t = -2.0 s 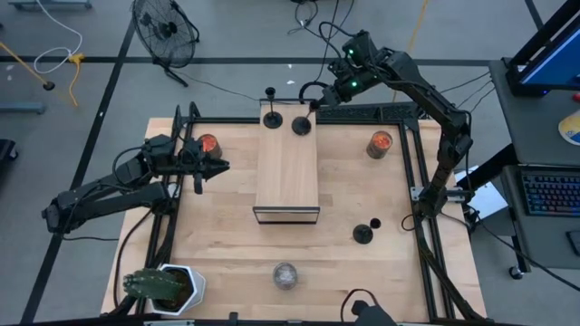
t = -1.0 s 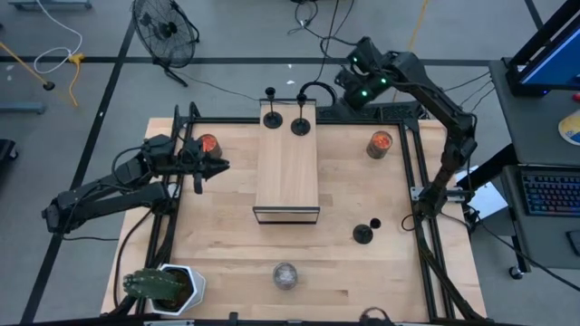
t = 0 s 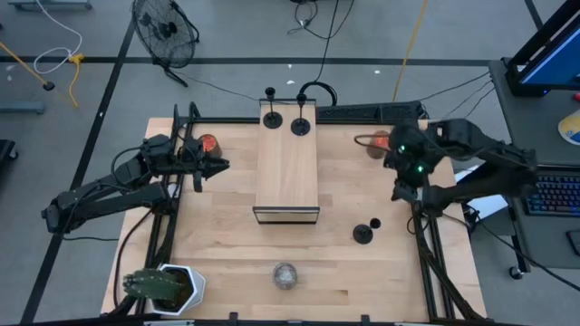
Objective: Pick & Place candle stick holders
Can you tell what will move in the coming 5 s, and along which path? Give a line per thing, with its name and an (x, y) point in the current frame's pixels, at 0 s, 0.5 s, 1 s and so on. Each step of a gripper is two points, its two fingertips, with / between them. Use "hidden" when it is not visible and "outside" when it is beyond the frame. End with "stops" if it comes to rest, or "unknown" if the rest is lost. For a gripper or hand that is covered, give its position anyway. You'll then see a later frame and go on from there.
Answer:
robot's left gripper: (230, 162)/(230, 166) (230, 163)/(230, 166) (230, 163)/(230, 166) (230, 163)/(230, 166) (230, 163)/(230, 166) (230, 162)/(230, 166) (231, 167)/(230, 172) (232, 176)/(232, 180) (238, 186)/(237, 190) stops
robot's right gripper: (392, 200)/(392, 200) (396, 213)/(399, 209) (383, 213)/(387, 210) (379, 212)/(384, 208) (376, 218)/(380, 213) (374, 221)/(379, 215) (371, 222)/(376, 216) (370, 220)/(371, 219) (369, 219)/(370, 218) stops

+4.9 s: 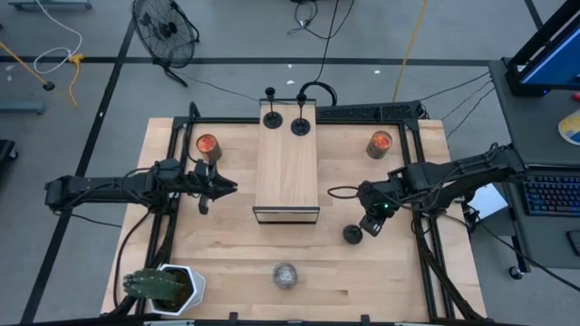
black candlestick holder: (357, 232) (356, 233) (353, 211) (342, 184) (320, 162) (304, 150) (290, 139) stops
robot's right gripper: (367, 221)/(368, 221) (367, 222)/(368, 221) (372, 201)/(372, 200) (367, 176)/(367, 175) (341, 151)/(341, 150) (317, 132)/(318, 132) (309, 128)/(309, 127) (308, 124)/(309, 124) (306, 127)/(307, 126) (303, 125)/(305, 123) (295, 120)/(298, 115)

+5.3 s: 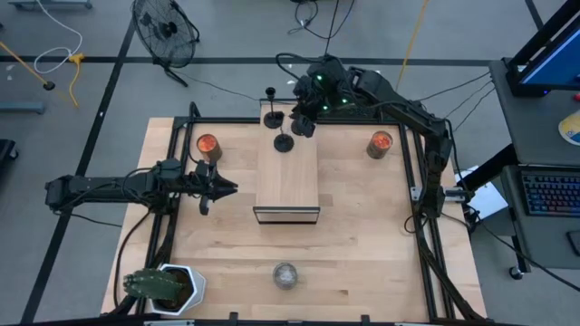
robot's left gripper: (238, 187)/(238, 191) (238, 187)/(238, 191) (238, 187)/(238, 191) (238, 185)/(238, 189) (235, 165)/(235, 168) (232, 162)/(232, 166) (219, 161)/(220, 163) (221, 167)/(224, 169) (220, 148)/(223, 150) (216, 156)/(220, 158) (212, 145)/(217, 147)
robot's right gripper: (290, 116)/(293, 111) (295, 108)/(297, 103) (329, 110)/(330, 108) (351, 111)/(351, 111) (356, 130)/(356, 130) (372, 143)/(372, 143) (381, 153)/(381, 153) (378, 160)/(378, 160) (374, 163)/(374, 163) stops

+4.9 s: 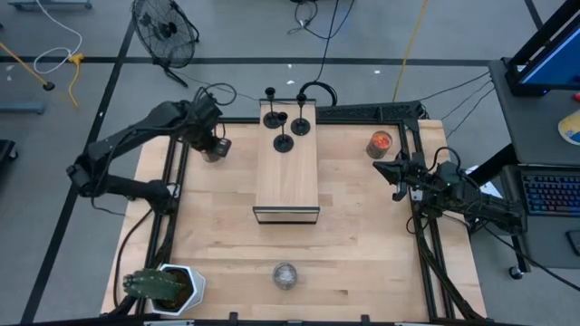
robot's left gripper: (212, 149)/(216, 151) (215, 144)/(219, 144) (216, 140)/(220, 141) (212, 140)/(224, 142) (210, 140)/(225, 143) (208, 149)/(221, 151) (207, 152)/(220, 155) (211, 149)/(224, 152) (210, 149)/(223, 152) stops

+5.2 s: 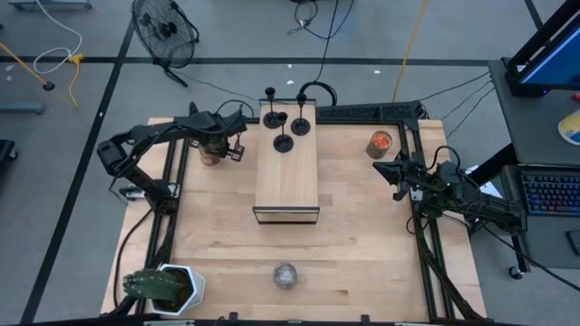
glass holder with orange candle: (208, 152) (211, 151) (216, 157) (223, 154) (243, 159) (263, 168) (268, 168) stops
robot's left gripper: (218, 155)/(219, 155) (219, 151)/(219, 151) (222, 157)/(222, 157) (226, 150)/(226, 150) (251, 157)/(251, 157) (270, 167)/(270, 167) (277, 168)/(277, 168) (278, 167)/(278, 167) (278, 168)/(278, 168) (279, 169)/(279, 169) (278, 165)/(283, 169)

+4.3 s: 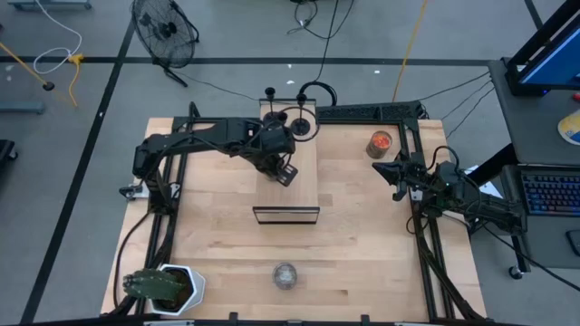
robot's left gripper: (278, 168)/(278, 168) (279, 167)/(282, 169) (278, 163)/(285, 168) (266, 158)/(273, 163) (267, 156)/(274, 161) (268, 158)/(275, 163) (269, 159)/(276, 164) (264, 148)/(271, 152) (270, 149)/(277, 153) (272, 157)/(279, 161) (270, 152)/(277, 156)

